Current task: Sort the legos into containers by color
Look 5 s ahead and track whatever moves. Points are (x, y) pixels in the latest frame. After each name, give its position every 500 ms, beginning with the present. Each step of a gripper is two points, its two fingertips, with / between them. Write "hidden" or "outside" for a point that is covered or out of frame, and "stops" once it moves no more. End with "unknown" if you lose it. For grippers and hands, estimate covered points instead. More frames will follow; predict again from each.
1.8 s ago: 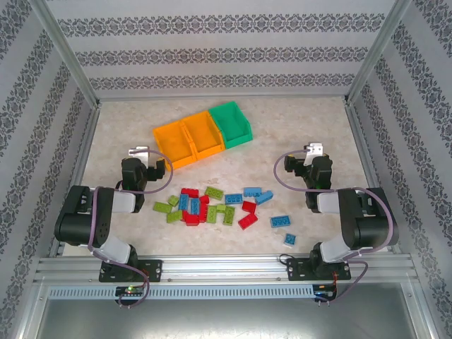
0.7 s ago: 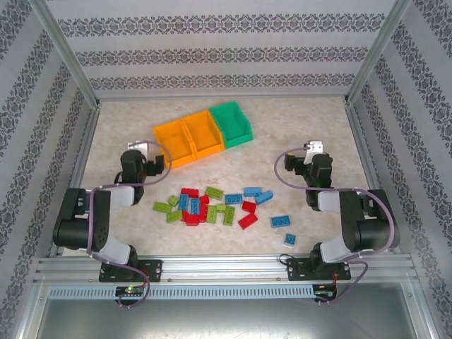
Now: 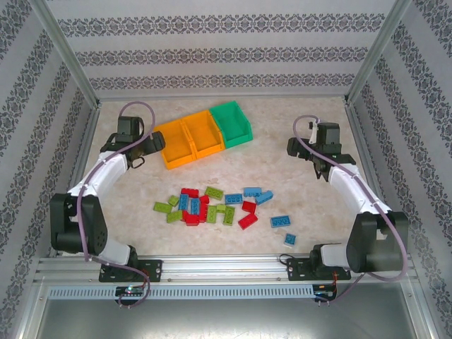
orange bin: (174, 145) (174, 145) (174, 145) (185, 147) (195, 148) (203, 150) stops
orange bin: (203, 134) (203, 134) (203, 134) (215, 139) (226, 143) (234, 147) stops
green bin: (231, 125) (231, 125) (231, 125) (244, 132) (256, 139) (266, 144) stops
small square blue brick: (290, 239) (290, 239) (290, 239) (289, 239) (289, 239) (289, 239) (286, 240) (285, 237) (280, 206) (275, 175) (270, 144)
robot's left gripper: (136, 148)/(158, 141) (150, 152)/(166, 145) (159, 149)/(167, 146) (166, 149)/(171, 147) (183, 151)/(188, 151) (187, 152)/(192, 152) (187, 152)/(192, 153) (184, 153)/(193, 154) (177, 151)/(194, 152) (168, 151)/(190, 153) (162, 152)/(185, 154)
robot's right gripper: (293, 144)/(315, 147) (290, 166)/(310, 172) (281, 197)/(305, 205) (276, 219)/(301, 227) (278, 231)/(298, 239) (279, 233)/(295, 239) (279, 237)/(291, 241) (281, 235)/(289, 237) (278, 200)/(284, 204) (270, 155)/(275, 159) (265, 142)/(270, 145)

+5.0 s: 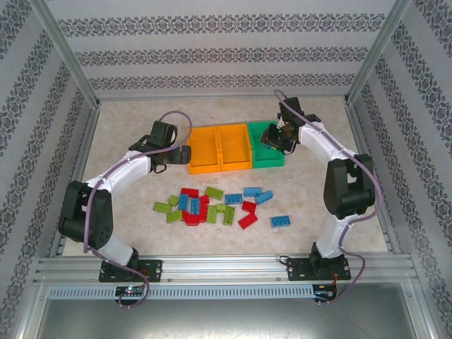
small square blue brick: (270, 144) (269, 148) (267, 152) stops
robot's left gripper: (162, 152)/(185, 154) (159, 157)/(183, 158) (158, 157)/(182, 158) (158, 160)/(182, 161) (174, 177)/(196, 181) (181, 189)/(200, 193) (183, 189)/(199, 191) (182, 189)/(199, 192) (182, 190)/(199, 193) (182, 188)/(196, 191) (191, 150)/(206, 153)
robot's right gripper: (265, 142)/(270, 145) (261, 146)/(268, 149) (256, 145)/(273, 150) (254, 164)/(275, 166) (261, 184)/(283, 187) (260, 182)/(281, 185) (262, 183)/(284, 188) (262, 183)/(284, 187) (262, 183)/(284, 188) (263, 183)/(285, 188) (267, 190)/(288, 197)

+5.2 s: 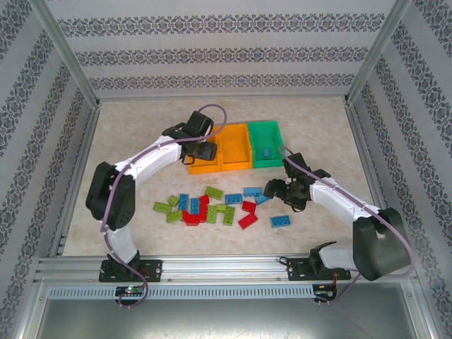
long blue brick: (280, 221) (280, 221) (280, 221) (280, 221) (280, 221) (280, 221) hidden hidden (270, 141) (267, 140) (265, 138)
robot's left gripper: (195, 149)/(210, 152) (194, 144)/(212, 148) (194, 146)/(216, 150) (193, 148)/(216, 151) (193, 147)/(216, 150) (191, 147)/(214, 150) (189, 147)/(212, 150) (179, 163)/(203, 165) (175, 177)/(199, 176) (194, 182)/(216, 186) (202, 187)/(222, 193)
robot's right gripper: (269, 195)/(288, 203) (273, 210)/(296, 220) (271, 218)/(296, 225) (268, 219)/(293, 221) (266, 221)/(291, 221) (270, 222)/(289, 221) (271, 202)/(287, 203) (264, 142)/(278, 148) (263, 136)/(276, 143) (261, 135)/(276, 143) (260, 134)/(277, 144)

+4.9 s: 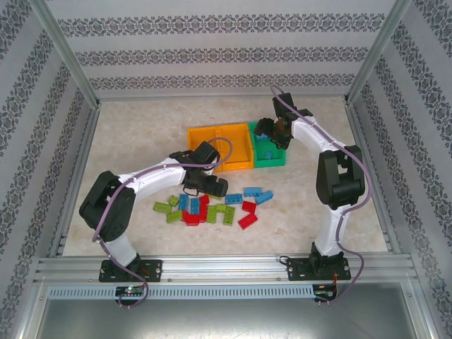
long lime green brick: (214, 193) (214, 193) hidden hidden hidden hidden hidden hidden (239, 153) stops
robot's left gripper: (201, 187)/(222, 192) (203, 190)/(222, 196) (204, 190)/(222, 197) (206, 188)/(220, 194) (207, 187)/(220, 192) (221, 156)/(234, 161) (230, 140)/(244, 145) (228, 142)/(247, 147) (224, 141)/(247, 146) (217, 144)/(240, 148) (217, 145)/(239, 149)
robot's right gripper: (259, 134)/(276, 143) (264, 134)/(282, 144) (278, 137)/(297, 149) (284, 147)/(304, 159) (287, 157)/(308, 168) (283, 171)/(303, 181) (260, 197)/(283, 200) (256, 198)/(280, 195) (254, 200)/(277, 194) (258, 201)/(278, 196) (262, 198)/(276, 195)

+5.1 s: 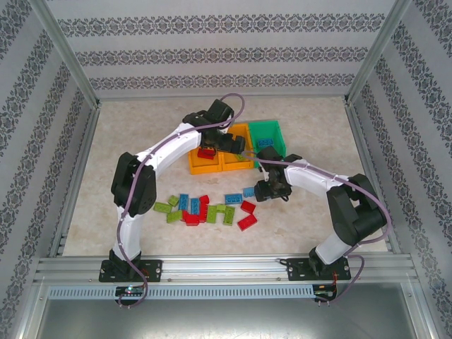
long blue brick: (266, 194) hidden hidden hidden (264, 150) stops
robot's left gripper: (215, 145)/(238, 149) (204, 149)/(227, 152) (184, 170)/(208, 171) (175, 184)/(200, 184) (177, 191)/(200, 190) (177, 192)/(199, 190) (154, 207)/(178, 196) (151, 222)/(167, 201) (154, 222)/(166, 202) (155, 220)/(165, 203) (158, 215)/(163, 206)
robot's right gripper: (262, 197)/(277, 194) (271, 167)/(285, 169) (265, 145)/(279, 149) (262, 144)/(280, 149) (260, 143)/(279, 148) (262, 147)/(281, 153) (260, 146)/(280, 152) (262, 146)/(282, 152) (264, 146)/(283, 153) (266, 156)/(286, 163) (267, 158)/(287, 165)

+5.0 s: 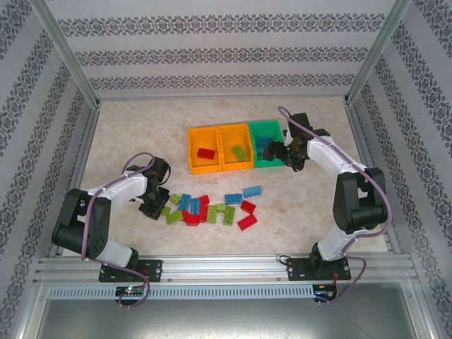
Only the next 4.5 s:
long lime green brick: (162, 209) (161, 201) (177, 145) (230, 122) (236, 135) (232, 140) stops
long blue brick: (252, 191) (252, 191) (252, 191) (252, 191) (252, 192) (253, 192) (258, 188) (266, 163) (268, 141) (268, 144)
robot's left gripper: (158, 215)/(163, 206) (156, 204)/(160, 197) (174, 144)/(178, 138) (236, 124)/(242, 121) (234, 135)/(241, 131) (231, 136)/(241, 131) (229, 136)/(241, 131) (222, 134)/(235, 129) (209, 146)/(226, 142) (187, 170)/(208, 168)
robot's right gripper: (267, 158)/(287, 165) (267, 155)/(287, 162) (267, 163)/(287, 169) (249, 183)/(270, 184) (243, 191)/(264, 190) (244, 193)/(263, 192) (248, 189)/(263, 189) (265, 153)/(279, 157) (265, 133)/(280, 137) (262, 129)/(279, 136)

